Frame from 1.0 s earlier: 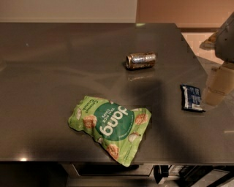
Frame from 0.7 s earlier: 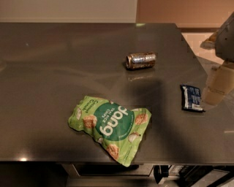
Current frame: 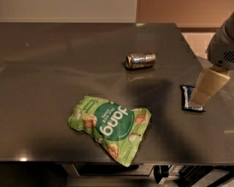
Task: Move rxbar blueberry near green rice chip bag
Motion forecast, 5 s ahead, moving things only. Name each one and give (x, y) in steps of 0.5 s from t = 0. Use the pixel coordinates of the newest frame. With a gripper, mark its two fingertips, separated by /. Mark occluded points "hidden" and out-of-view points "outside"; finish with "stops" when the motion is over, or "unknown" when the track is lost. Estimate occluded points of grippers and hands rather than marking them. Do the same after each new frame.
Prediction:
blue rxbar blueberry bar: (192, 98) (192, 98) (192, 98) (192, 98) (192, 98) (192, 98) (192, 98) (193, 97) (193, 97) (181, 96) (170, 95)
robot gripper: (194, 107)/(208, 52) (184, 105)/(206, 61) (181, 101)/(215, 72) (182, 99)/(222, 77) (183, 100)/(230, 84) (182, 102)/(227, 90) (181, 104)/(219, 95) (185, 103)/(209, 97) (190, 101)/(204, 97) (179, 101)/(192, 95) (169, 100)/(179, 93)

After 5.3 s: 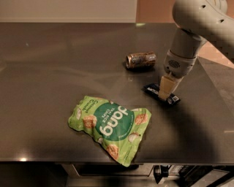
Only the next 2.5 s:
blue rxbar blueberry bar: (162, 95) (150, 99) (144, 101) (141, 102) (137, 103) (135, 103)
robot gripper: (162, 99)/(170, 92) (151, 104)/(157, 96) (146, 107)/(151, 98) (143, 109)/(148, 97) (139, 112)/(143, 91) (137, 114)/(139, 88)

